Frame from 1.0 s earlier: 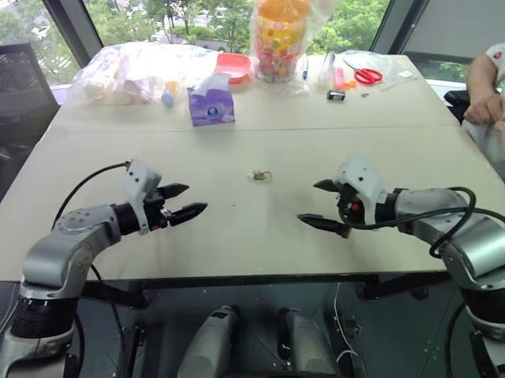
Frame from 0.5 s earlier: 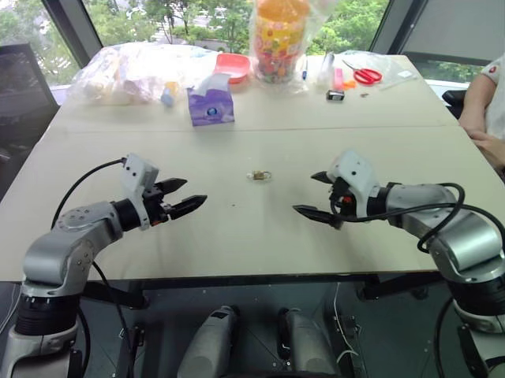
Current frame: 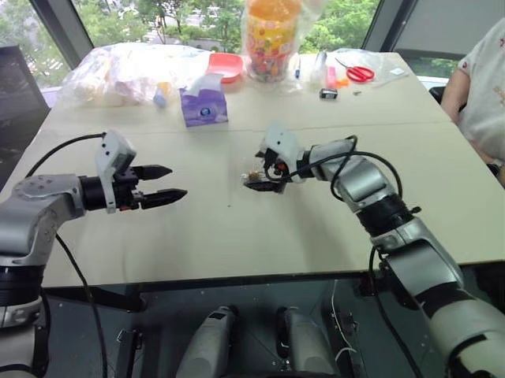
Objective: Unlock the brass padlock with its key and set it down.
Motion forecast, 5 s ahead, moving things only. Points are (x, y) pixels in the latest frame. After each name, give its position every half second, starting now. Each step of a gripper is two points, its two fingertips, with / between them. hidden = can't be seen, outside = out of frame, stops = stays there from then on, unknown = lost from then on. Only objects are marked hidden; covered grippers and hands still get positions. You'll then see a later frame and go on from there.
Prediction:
brass padlock: (257, 176) (248, 176) (240, 184) (239, 185) (243, 168) (245, 153) (243, 153) (241, 154) (245, 161) (241, 155) (242, 156)
small silver key: (245, 176) (235, 176) (229, 184) (226, 185) (228, 168) (230, 153) (227, 154) (226, 154) (228, 161) (224, 155) (226, 154)
left gripper: (173, 171)/(188, 191) (177, 182)/(194, 202) (175, 182)/(193, 202) (182, 177)/(198, 195) (202, 162)/(211, 173) (217, 150)/(221, 156) (223, 151)/(226, 155) (229, 153)/(230, 155) (231, 160)/(233, 163) (221, 153)/(229, 164) (231, 149)/(235, 161)
right gripper: (255, 156)/(242, 184) (251, 165)/(240, 190) (238, 181)/(235, 190) (237, 181)/(236, 190) (240, 161)/(240, 174) (243, 146)/(244, 161) (240, 145)/(241, 162) (239, 146)/(240, 162) (241, 153)/(241, 169) (238, 147)/(238, 163) (239, 147)/(239, 164)

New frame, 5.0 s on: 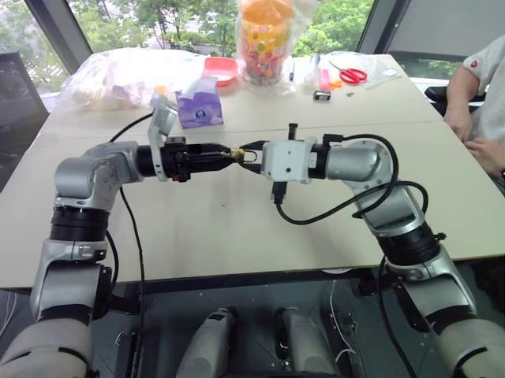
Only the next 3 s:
brass padlock: (242, 156) (241, 155) (243, 156) (244, 157) (241, 158) (260, 160) (275, 196)
small silver key: (226, 154) (225, 154) (226, 155) (227, 156) (224, 154) (245, 158) (263, 195)
left gripper: (231, 149)/(235, 161) (239, 151)/(243, 158) (240, 152)/(244, 158) (241, 153)/(246, 159) (238, 150)/(243, 158) (257, 154)/(261, 158) (279, 190)/(286, 184)
right gripper: (239, 147)/(239, 164) (238, 146)/(238, 162) (248, 136)/(241, 158) (260, 124)/(246, 153) (267, 131)/(252, 161) (315, 168)/(302, 195) (310, 182)/(293, 206)

